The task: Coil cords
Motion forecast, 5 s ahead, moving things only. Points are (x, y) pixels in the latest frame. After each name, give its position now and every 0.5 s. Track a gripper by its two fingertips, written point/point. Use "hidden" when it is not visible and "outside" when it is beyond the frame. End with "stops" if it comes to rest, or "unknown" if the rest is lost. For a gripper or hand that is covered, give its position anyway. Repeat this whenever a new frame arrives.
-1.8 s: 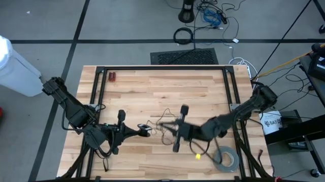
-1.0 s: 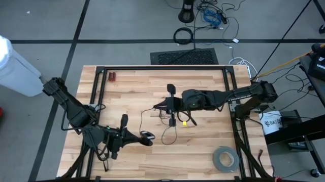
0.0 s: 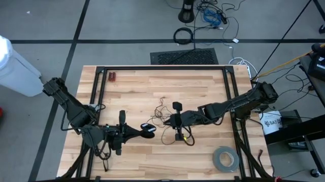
black wire spool: (148, 130) (148, 126) (152, 119) (159, 115) (164, 111) (165, 110) (165, 110) (165, 110) (165, 109) (168, 103) (172, 97)
robot's left gripper: (142, 133)/(142, 133) (142, 130)/(142, 130) (144, 121)/(144, 121) (156, 119)/(156, 119) (159, 113)/(159, 113) (161, 113)/(161, 113) (161, 113)/(161, 113) (161, 112)/(161, 113) (161, 108)/(161, 113) (154, 102)/(155, 107) (162, 101)/(165, 105)
robot's right gripper: (164, 124)/(164, 124) (172, 129)/(172, 126) (165, 119)/(165, 116) (185, 112)/(185, 109) (179, 111)/(180, 106) (173, 111)/(174, 103) (170, 110)/(171, 104) (168, 108)/(168, 108) (169, 107)/(169, 107) (171, 102)/(171, 102) (177, 95)/(177, 95)

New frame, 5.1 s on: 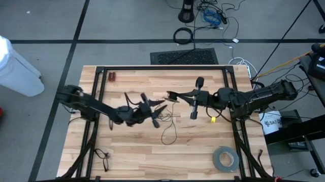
thin black cord: (166, 120) (166, 120) (166, 120) (166, 120) (166, 120) (166, 120) (165, 120) (163, 119) (161, 119) (158, 121) (164, 125)
robot's left gripper: (165, 100)/(168, 105) (174, 103)/(179, 112) (174, 104)/(180, 113) (178, 103)/(184, 112) (175, 107)/(179, 112) (175, 104)/(177, 107) (175, 107)/(175, 107) (160, 109)/(160, 109) (143, 107)/(143, 107) (143, 111)/(143, 111) (173, 121)/(173, 121)

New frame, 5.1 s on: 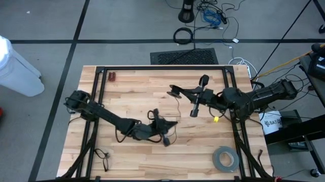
black wire spool: (175, 92) (174, 93) (173, 94) (181, 94) (193, 95) (195, 96) stops
thin black cord: (165, 126) (170, 130) (164, 127) (160, 125) (161, 125) (163, 127) (168, 131) (171, 132) stops
robot's left gripper: (178, 123)/(178, 123) (183, 131)/(183, 131) (155, 118)/(155, 118) (140, 108)/(140, 108) (152, 98)/(152, 98) (156, 113)/(156, 113) (155, 113)/(155, 119) (177, 103)/(180, 109) (187, 104)/(189, 111) (188, 108)/(191, 116) (189, 100)/(194, 112)
robot's right gripper: (180, 90)/(180, 90) (178, 92)/(178, 92) (178, 93)/(178, 93) (183, 93)/(183, 93) (198, 93)/(198, 93) stops

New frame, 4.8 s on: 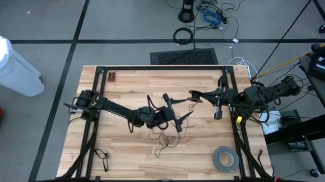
robot's left gripper: (188, 100)/(193, 112) (190, 100)/(194, 112) (193, 105)/(194, 111) (194, 106)/(194, 106) (193, 113)/(194, 116) (188, 110)/(190, 117) (190, 103)/(192, 110) (192, 104)/(194, 111) (193, 103)/(194, 107) (194, 113)/(194, 113) (200, 123)/(200, 123)

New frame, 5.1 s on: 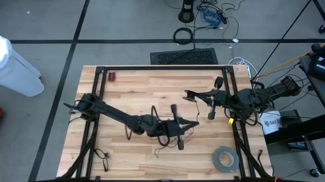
black wire spool: (190, 96) (192, 98) (194, 97) (193, 93) (193, 92) (191, 90) (187, 89) (185, 89) stops
thin black cord: (173, 133) (165, 128) (164, 127) (166, 129) (168, 131) stops
robot's left gripper: (198, 122)/(198, 122) (158, 101)/(158, 101) (150, 107)/(150, 107) (158, 113)/(159, 114) (166, 115)/(168, 121) (174, 96)/(177, 103) (181, 99)/(184, 105) (178, 98)/(181, 105) (180, 103)/(182, 109) (181, 103)/(184, 109) (182, 102)/(184, 107)
robot's right gripper: (195, 94)/(195, 94) (196, 98)/(196, 98) (199, 96)/(199, 96) (198, 90)/(198, 90) (198, 90)/(198, 90) (194, 90)/(194, 90) (190, 88)/(190, 88) stops

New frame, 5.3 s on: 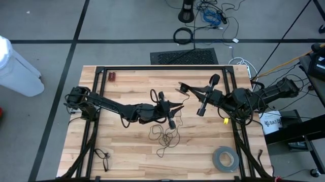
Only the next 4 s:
black wire spool: (184, 88) (183, 90) (182, 92) (182, 94) (183, 96) (182, 100) (181, 104) (180, 105) (179, 107)
robot's left gripper: (183, 104)/(184, 106) (184, 108)/(184, 108) (185, 114)/(185, 114) (168, 106)/(168, 106) (154, 104)/(155, 106) (153, 106)/(155, 112) (170, 109)/(171, 116) (173, 106)/(175, 112) (175, 108)/(175, 115)
robot's right gripper: (188, 88)/(188, 88) (188, 88)/(188, 88) (187, 87)/(187, 87) (187, 93)/(187, 93) (187, 94)/(187, 94) (186, 97)/(186, 97) (184, 103)/(184, 103) stops

